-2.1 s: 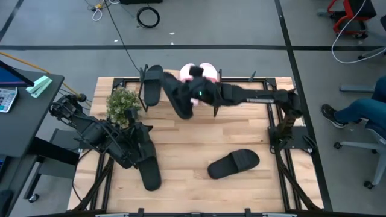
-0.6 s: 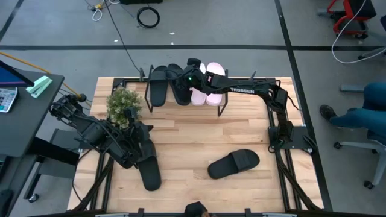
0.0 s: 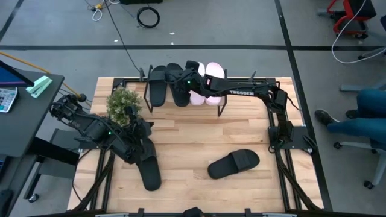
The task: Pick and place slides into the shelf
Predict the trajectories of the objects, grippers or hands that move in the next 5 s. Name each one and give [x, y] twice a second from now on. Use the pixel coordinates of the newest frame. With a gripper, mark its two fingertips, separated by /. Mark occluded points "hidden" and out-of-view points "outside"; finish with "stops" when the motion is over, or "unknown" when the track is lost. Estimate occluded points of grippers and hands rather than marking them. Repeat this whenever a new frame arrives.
robot's left gripper: [154, 122]/[154, 123] [153, 104]/[154, 104] [150, 85]/[150, 85] [161, 61]/[161, 61] [169, 63]/[169, 63] [171, 65]/[171, 65] [170, 61]/[170, 61] [159, 79]/[159, 79] [150, 136]/[150, 136] [151, 159]/[151, 163] [152, 159]/[153, 165]
robot's right gripper: [179, 79]/[180, 74] [177, 82]/[179, 77] [183, 87]/[185, 82] [187, 106]/[188, 103] [184, 105]/[184, 105] [185, 99]/[185, 99] [187, 111]/[187, 111] [199, 146]/[199, 146] [214, 177]/[214, 177] [224, 173]/[224, 173] [224, 174]/[224, 173]

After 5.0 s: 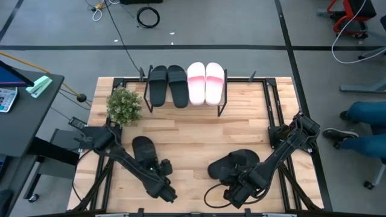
black slide sandal: [234, 164] [234, 164] [234, 164] [234, 164] [234, 164] [234, 164] [235, 163] [238, 161] [240, 160] [242, 159] [243, 157]
black slide sandal: [147, 163] [145, 161] [142, 158] [139, 154] stops
robot's left gripper: [152, 159]/[153, 165] [147, 158]/[148, 163] [140, 153]/[140, 153] [167, 158]/[167, 158] [169, 153]/[169, 157] stops
robot's right gripper: [224, 174]/[224, 173] [224, 174]/[224, 173] [224, 174]/[224, 173] [222, 171]/[223, 171] [232, 171]/[233, 168] [234, 162]/[237, 158] [232, 165]/[234, 161] [236, 161]/[239, 157] [238, 160]/[240, 156] [240, 158]/[243, 154] [245, 156]/[245, 156]

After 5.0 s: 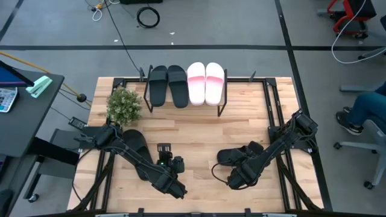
black slide sandal: [243, 157] [243, 157] [244, 157] [244, 157] [239, 156] [228, 153] [226, 152] [224, 151] [216, 154] stops
robot's left gripper: [169, 152]/[169, 157] [189, 153]/[189, 158] [216, 156]/[214, 161] [224, 158]/[222, 164] [225, 150]/[223, 156] [220, 144]/[219, 149] [221, 147]/[219, 151] [223, 146]/[222, 151] [223, 143]/[221, 149] [217, 147]/[215, 152] [218, 148]/[215, 154]
robot's right gripper: [245, 156]/[245, 156] [244, 166]/[244, 165] [258, 175]/[258, 175] [267, 166]/[267, 166] [256, 160]/[256, 160] [240, 151]/[240, 151] [240, 149]/[240, 149] [241, 147]/[241, 147] [229, 141]/[229, 141] [229, 141]/[229, 141] [234, 159]/[234, 159]

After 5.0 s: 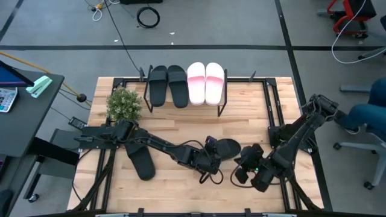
black slide sandal: [217, 154] [217, 154] [219, 152] [221, 150] [223, 149] [223, 149] [223, 148] [213, 147] [204, 142] [202, 130] [200, 121]
robot's left gripper: [218, 148]/[215, 154] [221, 146]/[219, 152] [222, 142]/[222, 142] [216, 144]/[216, 146] [225, 144]/[222, 150] [224, 136]/[222, 142] [224, 136]/[223, 138] [213, 133]/[213, 133] [200, 129]/[201, 129] [196, 113]/[197, 115] [195, 114]/[197, 119]

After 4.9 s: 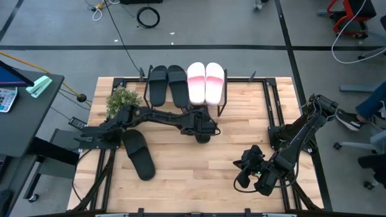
black slide sandal: [201, 121] [200, 121] [200, 121] [200, 121] [199, 113] [198, 109] [198, 109] [200, 108] [201, 107] stops
robot's left gripper: [195, 113]/[197, 117] [190, 127]/[191, 131] [207, 148]/[207, 149] [207, 145]/[207, 145] [204, 133]/[204, 133] [199, 138]/[199, 138] [187, 126]/[187, 126] [192, 121]/[192, 122] [193, 119]/[193, 119] [194, 110]/[194, 110] [200, 116]/[200, 117]

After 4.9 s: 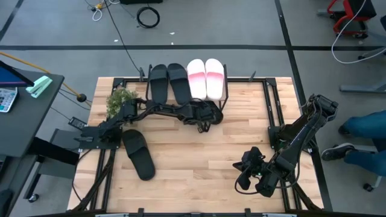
black slide sandal: [203, 106] [203, 106] [203, 106] [203, 106] [203, 106] [203, 106] [203, 106] [205, 106] [208, 105] [210, 102] [211, 101]
robot's left gripper: [201, 114]/[201, 115] [191, 130]/[191, 130] [167, 148]/[167, 148] [152, 170]/[152, 171] [145, 179]/[145, 180] stops
robot's right gripper: [233, 165]/[233, 165] [225, 165]/[225, 165] [217, 146]/[217, 144] [218, 129]/[218, 122] [219, 125]/[219, 119] [219, 124]/[219, 117] [219, 123]/[219, 117] [217, 123]/[217, 119] [212, 121]/[212, 121] [212, 115]/[212, 115] [213, 118]/[213, 116]

